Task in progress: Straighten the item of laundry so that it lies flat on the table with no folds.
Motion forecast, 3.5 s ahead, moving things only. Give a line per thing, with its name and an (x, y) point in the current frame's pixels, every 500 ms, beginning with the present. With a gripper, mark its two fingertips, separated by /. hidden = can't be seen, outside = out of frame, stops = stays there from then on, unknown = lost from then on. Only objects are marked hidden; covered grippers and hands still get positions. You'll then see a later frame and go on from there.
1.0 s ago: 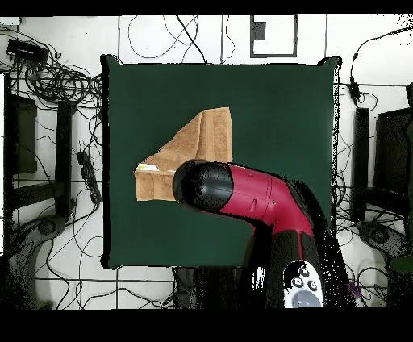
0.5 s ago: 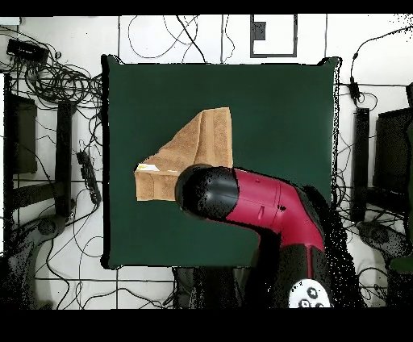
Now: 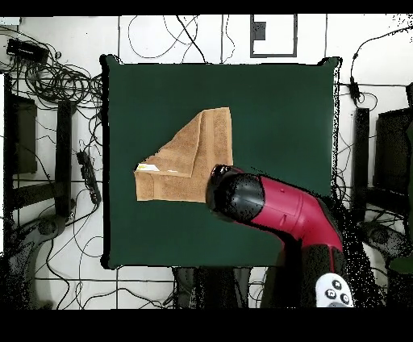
gripper: (231, 173)/(245, 179) (243, 174)/(255, 180) (230, 183)/(242, 188) (215, 182)/(227, 186) (214, 175)/(227, 179) (216, 164)/(228, 168) (210, 163)/(222, 166) (200, 163)/(212, 166)

